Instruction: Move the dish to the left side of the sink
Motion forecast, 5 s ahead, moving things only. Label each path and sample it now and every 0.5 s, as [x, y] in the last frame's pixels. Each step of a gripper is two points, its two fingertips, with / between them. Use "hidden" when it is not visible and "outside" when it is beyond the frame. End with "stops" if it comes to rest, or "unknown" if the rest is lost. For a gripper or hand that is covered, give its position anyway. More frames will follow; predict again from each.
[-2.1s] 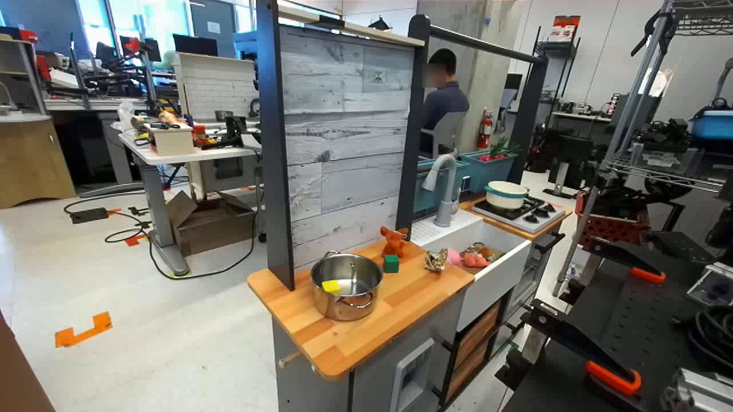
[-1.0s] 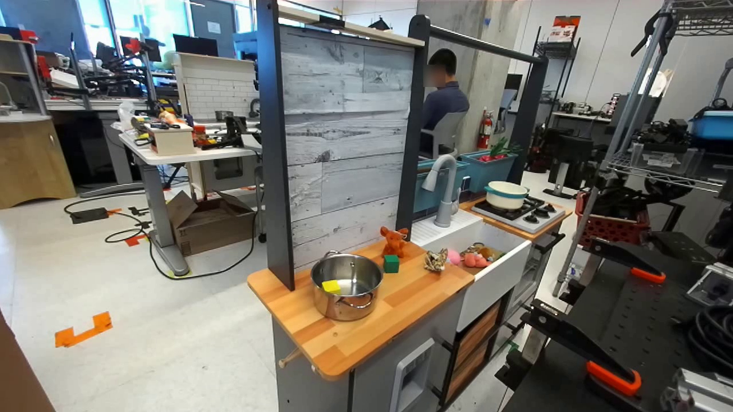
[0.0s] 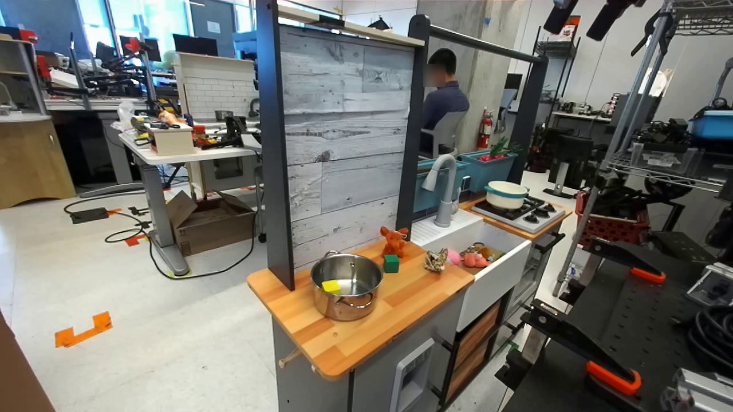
gripper: [592, 39]/[552, 32] [583, 53]/[547, 31] [582, 44]/[543, 22] [549, 64]/[507, 48] [542, 114]/[504, 107] [533, 150]/[499, 146] [531, 163]/[500, 164] [538, 164]/[512, 171] [523, 179]/[502, 186] [515, 180]/[501, 190] [516, 186]/[505, 195]

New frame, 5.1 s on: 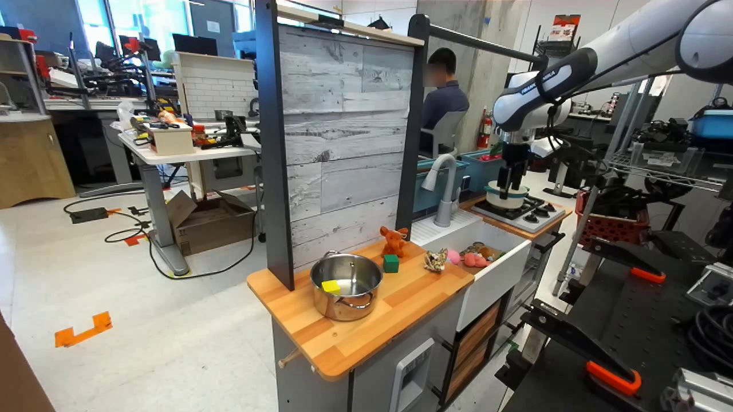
white dish with teal rim: [506, 195] [509, 196] [510, 197] [510, 197] [510, 197] [510, 198] [518, 201] [521, 203] [502, 200] [486, 200] [484, 206]
gripper: [515, 190]/[504, 199] [516, 194]/[506, 202] [524, 191]/[514, 198] [526, 191]/[512, 197] [515, 185]/[499, 191] [516, 194]/[500, 199] [515, 208]/[509, 210] [510, 209]/[509, 209] [487, 203]/[486, 204] [466, 206]/[465, 206] [468, 213]/[467, 213]

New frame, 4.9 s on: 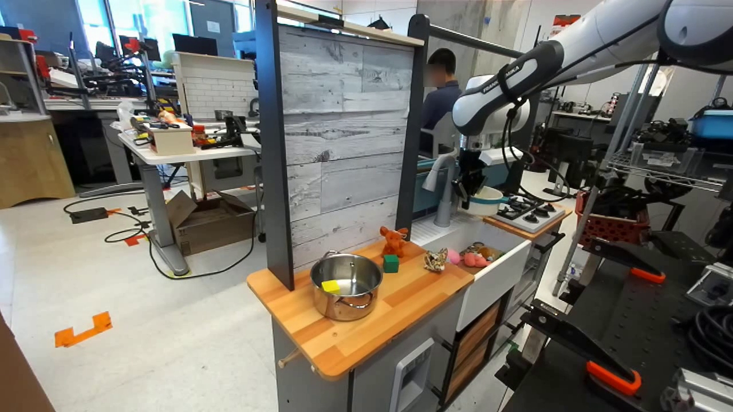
white dish with teal rim: [483, 201] [485, 218] [494, 220] [514, 215] [506, 201] [478, 198] [456, 202] [444, 218] [441, 233] [446, 243] [458, 244]
gripper: [467, 208]/[466, 208] [472, 225]/[471, 226] [479, 225]/[478, 226] [498, 221]/[497, 222] [488, 206]/[487, 207] [466, 202]/[465, 203] [446, 214]/[446, 215] [441, 232]/[441, 233] [445, 251]/[446, 252] [448, 263]/[449, 264] [467, 261]/[468, 263]

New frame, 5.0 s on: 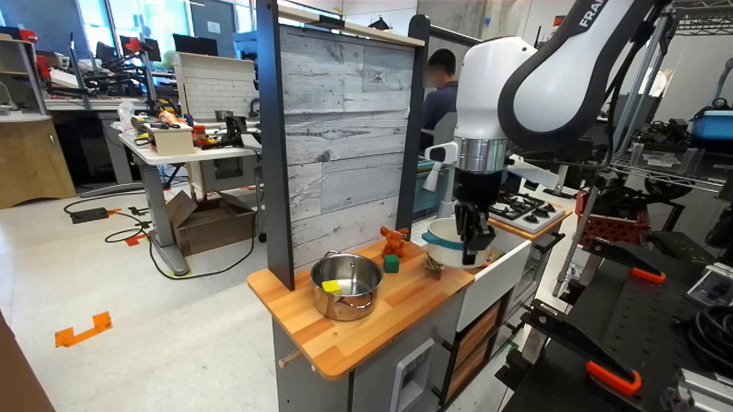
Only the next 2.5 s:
white dish with teal rim: [458, 244] [441, 237] [425, 241] [419, 258] [411, 262] [411, 262]
green block: [391, 263] [391, 263] [387, 261] [380, 257] stops
gripper: [467, 261]/[468, 263] [447, 250]/[448, 251] [431, 252]/[432, 253] [430, 244]/[433, 254] stops

